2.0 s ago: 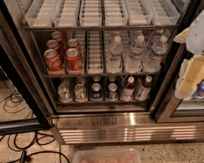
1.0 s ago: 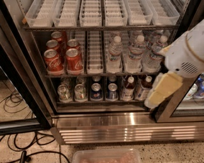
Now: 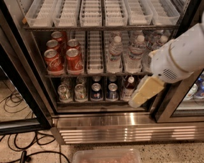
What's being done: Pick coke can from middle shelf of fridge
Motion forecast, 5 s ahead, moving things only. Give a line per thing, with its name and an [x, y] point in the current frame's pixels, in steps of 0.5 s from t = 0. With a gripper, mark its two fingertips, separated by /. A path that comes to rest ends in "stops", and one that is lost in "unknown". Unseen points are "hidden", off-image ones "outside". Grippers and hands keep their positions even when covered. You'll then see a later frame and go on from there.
robot gripper with yellow fingers: [131, 105]/[149, 55] [106, 107]/[132, 65] [90, 102]/[122, 65] [86, 98]/[121, 63] [83, 96]/[120, 63] [77, 101]/[115, 71] [85, 96]/[125, 71] [85, 82]/[128, 67] [79, 84]/[122, 68] [73, 86]/[116, 69] [66, 95]/[107, 70]

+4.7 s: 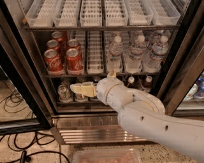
robot gripper with yellow fingers: [71, 87]/[114, 69] [64, 98]/[103, 71] [62, 101]/[99, 71] [60, 96]/[97, 68] [56, 86]/[88, 63] [58, 84]/[88, 63] [58, 82]/[87, 62] [57, 80]/[86, 60] [57, 77]/[84, 59] [59, 74]/[83, 58] [61, 71]/[84, 57]

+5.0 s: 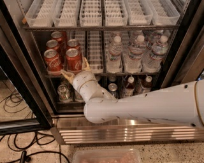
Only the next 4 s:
red Coca-Cola can: [74, 60] [74, 60] [74, 60] [74, 60] [74, 59] [74, 58] [74, 56] [76, 55] [81, 57]
red Coca-Cola can: [74, 51] [74, 51] [74, 51] [74, 51] [74, 51] [74, 51] [74, 51] [74, 54] [73, 60]
robot gripper with yellow fingers: [61, 71]/[84, 57] [62, 67]/[85, 55] [63, 65]/[85, 53] [64, 64]/[83, 55] [64, 62]/[82, 54] [64, 61]/[82, 52] [64, 60]/[83, 50] [66, 59]/[84, 48] [70, 63]/[88, 51]

